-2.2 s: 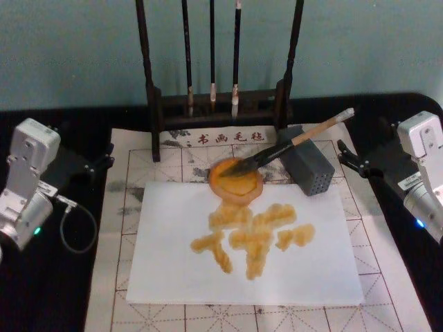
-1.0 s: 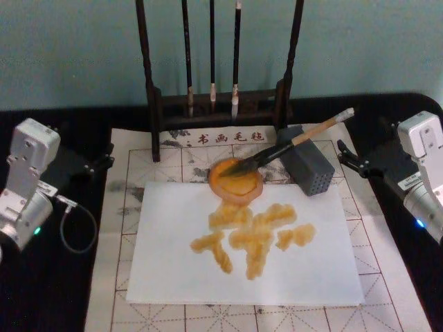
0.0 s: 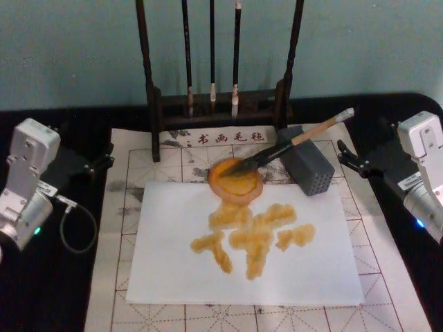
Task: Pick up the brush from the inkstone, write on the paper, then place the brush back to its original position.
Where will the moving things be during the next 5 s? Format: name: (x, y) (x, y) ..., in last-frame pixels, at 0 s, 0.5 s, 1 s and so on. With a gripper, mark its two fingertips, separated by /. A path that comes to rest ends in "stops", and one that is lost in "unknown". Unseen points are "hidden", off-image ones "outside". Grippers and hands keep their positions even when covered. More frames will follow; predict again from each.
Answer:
robot's right gripper: (341, 141)/(381, 118) (337, 143)/(377, 125) (332, 136)/(366, 133) (331, 125)/(353, 139) (324, 117)/(342, 138) (317, 110)/(335, 132) (316, 108)/(333, 131) (314, 108)/(331, 131) (314, 108)/(331, 131) (318, 113)/(327, 126) (322, 118)/(325, 122)

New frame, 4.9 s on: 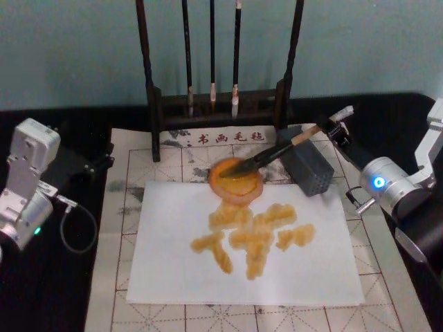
large calligraphy brush with wooden handle: (285, 146) (285, 146) (287, 140) (290, 133) (296, 135) (294, 138) (294, 143) (295, 148) (300, 149) (307, 149) (314, 148)
robot's right gripper: (322, 118)/(325, 123) (322, 118)/(325, 122) (323, 110)/(326, 115) (325, 104)/(328, 108) (330, 103)/(334, 107) (322, 105)/(327, 107) (314, 106)/(320, 107) (319, 111)/(325, 112) (323, 119)/(329, 119) (331, 120)/(337, 121) (341, 112)/(347, 112)

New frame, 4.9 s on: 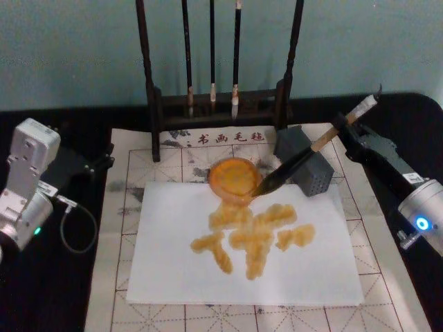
large calligraphy brush with wooden handle: (313, 149) (317, 144) (319, 165) (334, 178) (348, 181) (343, 186) (339, 198) (341, 207) (339, 216) (338, 217) (334, 183)
robot's right gripper: (340, 115)/(345, 115) (340, 110)/(346, 108) (337, 132)/(342, 129) (350, 146)/(356, 141) (362, 152)/(368, 146) (355, 156)/(362, 151) (349, 170)/(355, 164) (350, 180)/(355, 173) (346, 192)/(351, 184) (346, 193)/(351, 184) (350, 155)/(356, 149)

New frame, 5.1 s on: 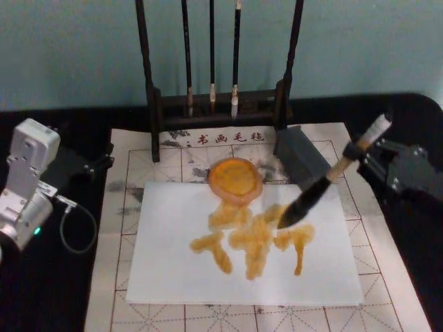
large calligraphy brush with wooden handle: (333, 175) (320, 124) (310, 126) (300, 129) (293, 131) (288, 134) (283, 137) (281, 140) stops
robot's right gripper: (350, 140)/(356, 135) (348, 87)/(353, 86) (340, 82)/(344, 85) (334, 96)/(337, 100) (329, 103)/(332, 108) (323, 102)/(326, 107) (318, 109)/(321, 113) (315, 111)/(318, 115) (313, 112)/(316, 117) (313, 112)/(316, 116) (308, 107)/(318, 120)

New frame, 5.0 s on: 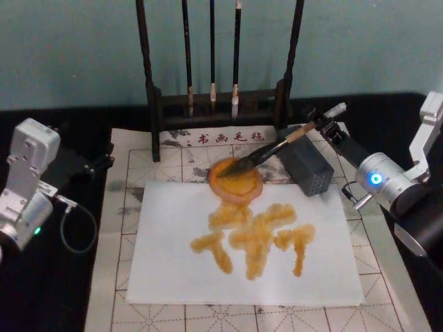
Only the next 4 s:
robot's right gripper: (308, 107)/(318, 120) (305, 103)/(321, 124) (307, 105)/(323, 127) (322, 120)/(338, 142) (310, 140)/(345, 142) (302, 159)/(343, 148) stops

